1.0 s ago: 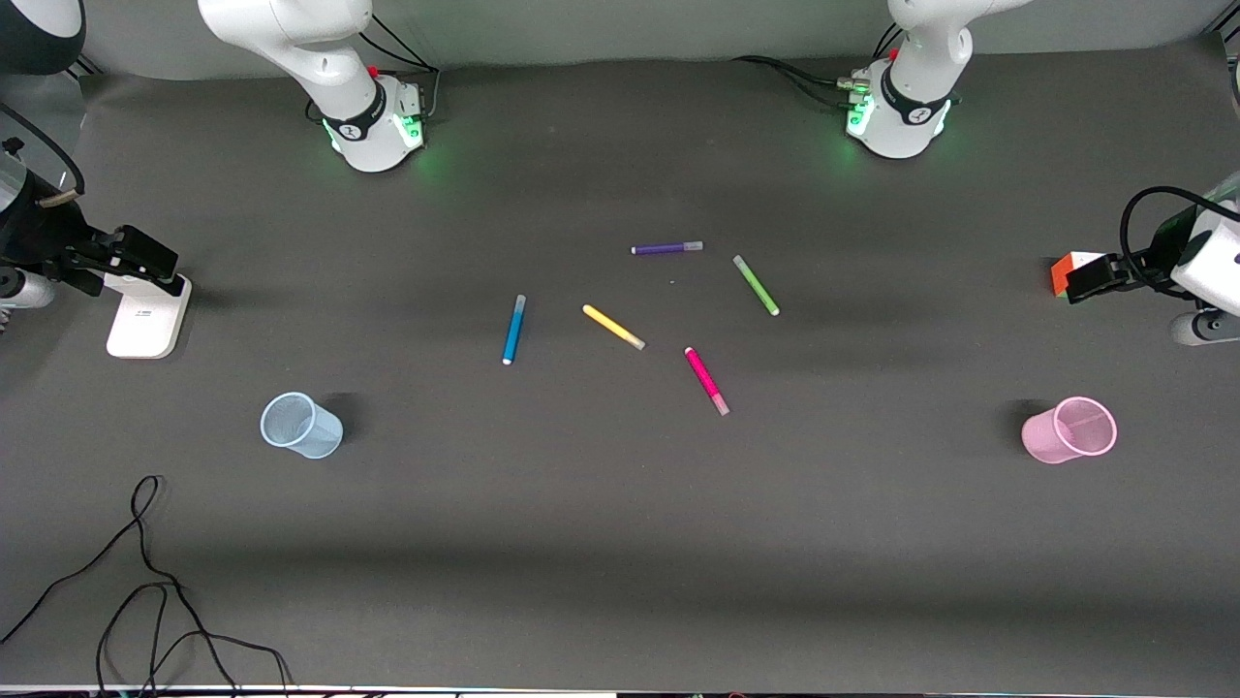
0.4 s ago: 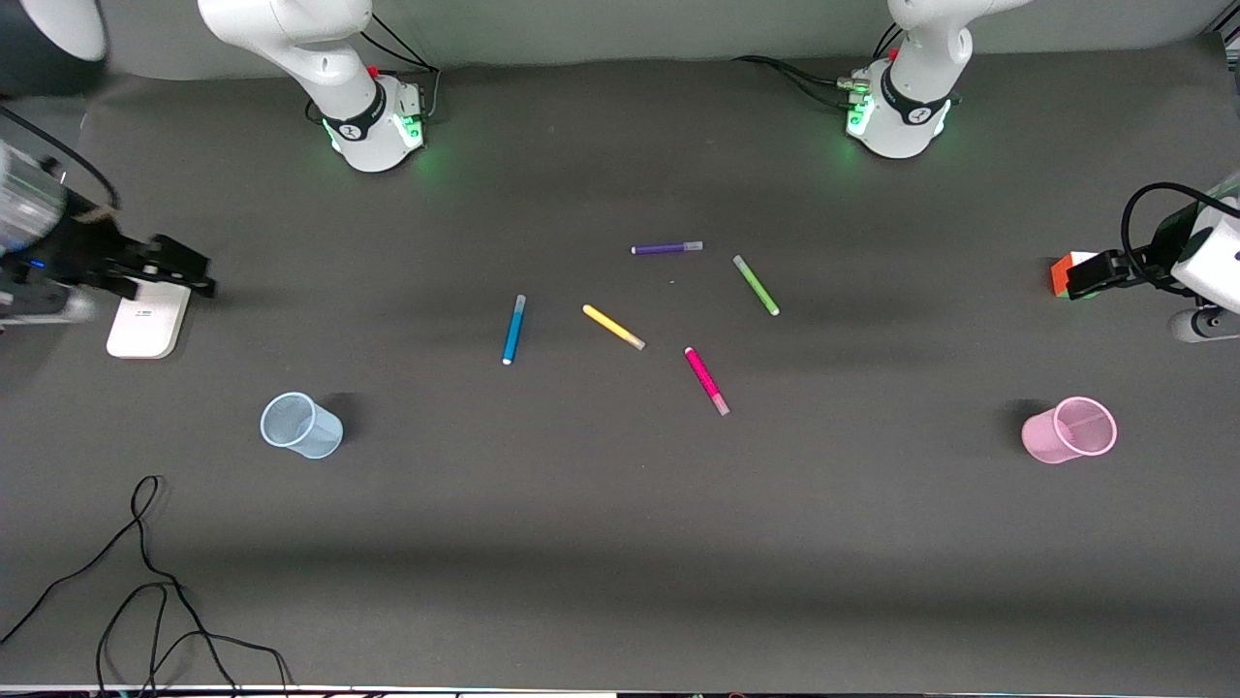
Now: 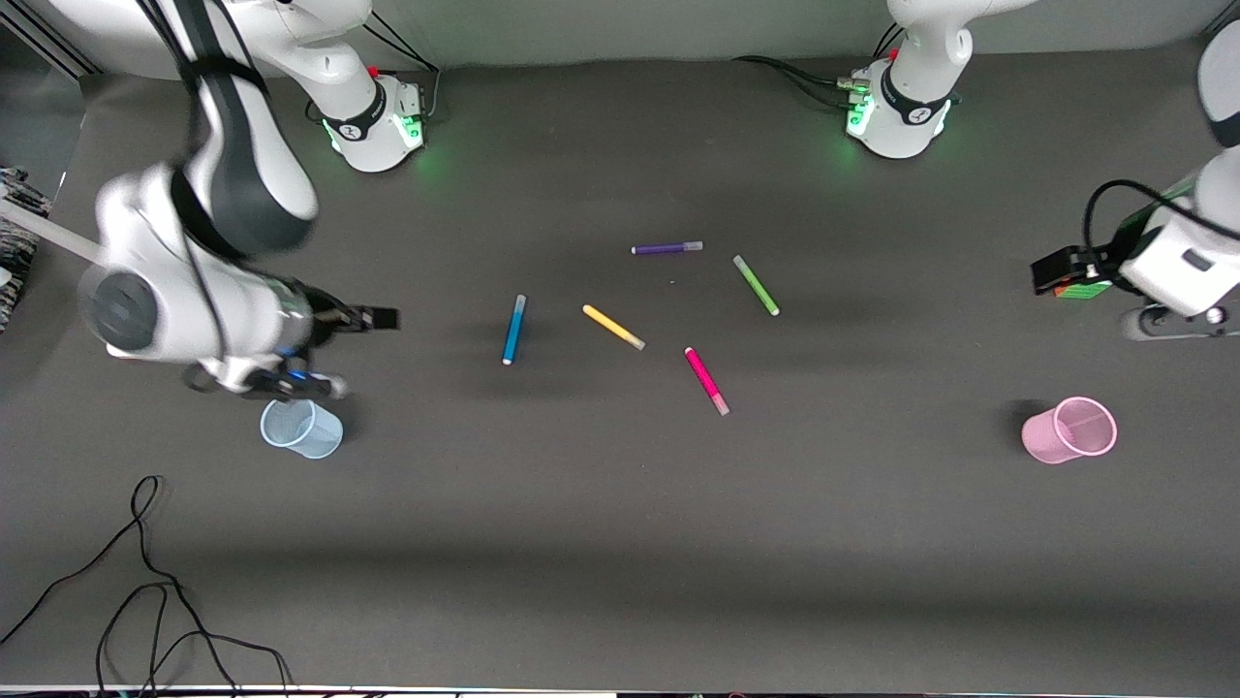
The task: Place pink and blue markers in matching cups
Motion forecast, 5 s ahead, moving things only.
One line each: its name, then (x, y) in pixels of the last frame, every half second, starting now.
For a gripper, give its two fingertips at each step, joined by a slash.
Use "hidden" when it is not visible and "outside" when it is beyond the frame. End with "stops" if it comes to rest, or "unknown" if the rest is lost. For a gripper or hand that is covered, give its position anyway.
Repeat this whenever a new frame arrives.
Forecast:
blue marker: (513, 330) (513, 330) (518, 330) (522, 330) (518, 327) (428, 333) hidden hidden hidden hidden (291, 430)
pink marker: (705, 380) (705, 380) (705, 380) (705, 380) hidden hidden hidden hidden (973, 407) (1020, 404) (1069, 401)
robot's left gripper: (1043, 295)/(1122, 290) (885, 325)/(951, 311) (741, 371)/(795, 349) (701, 390)/(741, 358) (682, 386)/(716, 356) (685, 375)/(711, 351) (695, 366)/(701, 360) (739, 379)/(746, 373) (947, 392)/(957, 387) (1065, 373)/(1074, 370) (1081, 389)/(1088, 384)
robot's right gripper: (332, 318)/(389, 318) (450, 334)/(499, 346) (483, 346)/(524, 360) (501, 350)/(518, 357) (505, 352)/(513, 355) (407, 360)/(418, 362) (287, 401)/(300, 402) (217, 444)/(230, 444) (245, 444)/(257, 443) (232, 439)/(279, 435) (220, 428)/(286, 422)

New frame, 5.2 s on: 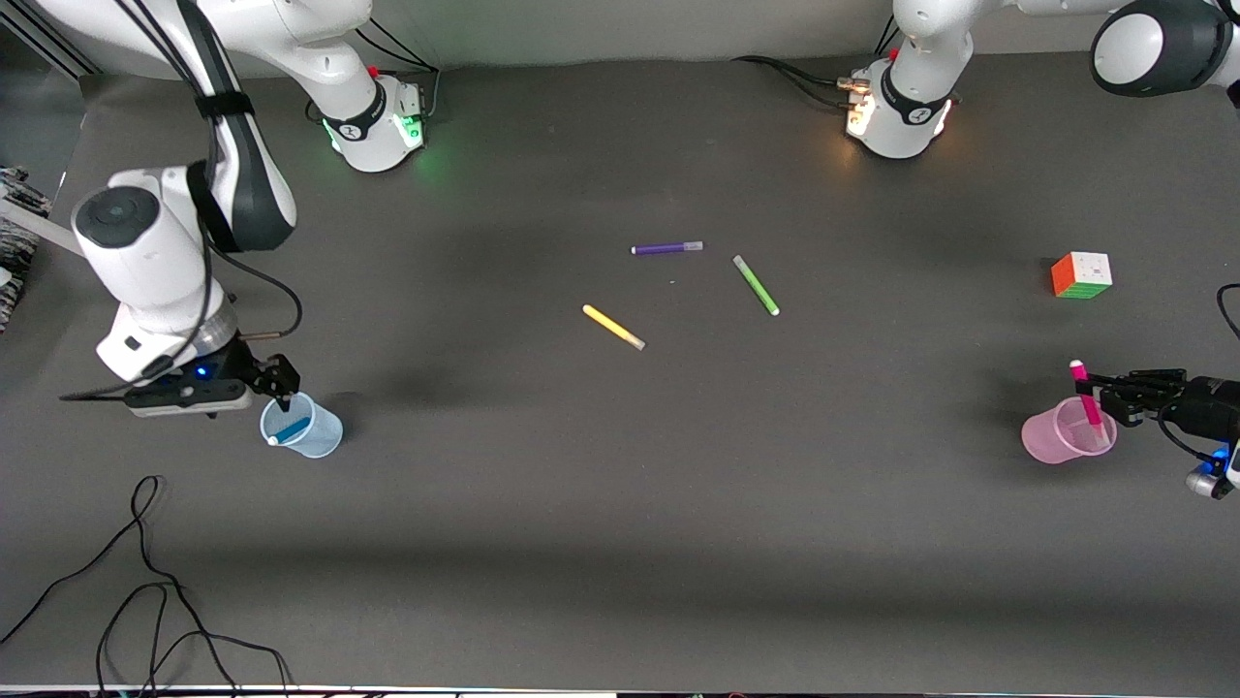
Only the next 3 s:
pink marker: (1089, 399) (1085, 400) (1068, 423) stops
robot's left gripper: (1079, 390)/(1085, 386) (1075, 386)/(1081, 382) (1070, 405)/(1092, 392) (1095, 415)/(1147, 406) (1103, 332)/(1181, 328) (1070, 290)/(1148, 283) (1066, 283)/(1144, 276)
robot's right gripper: (215, 412)/(282, 407) (224, 357)/(289, 351) (183, 297)/(253, 288) (184, 291)/(254, 281) (181, 290)/(250, 281) (160, 282)/(232, 273) (129, 291)/(206, 283)

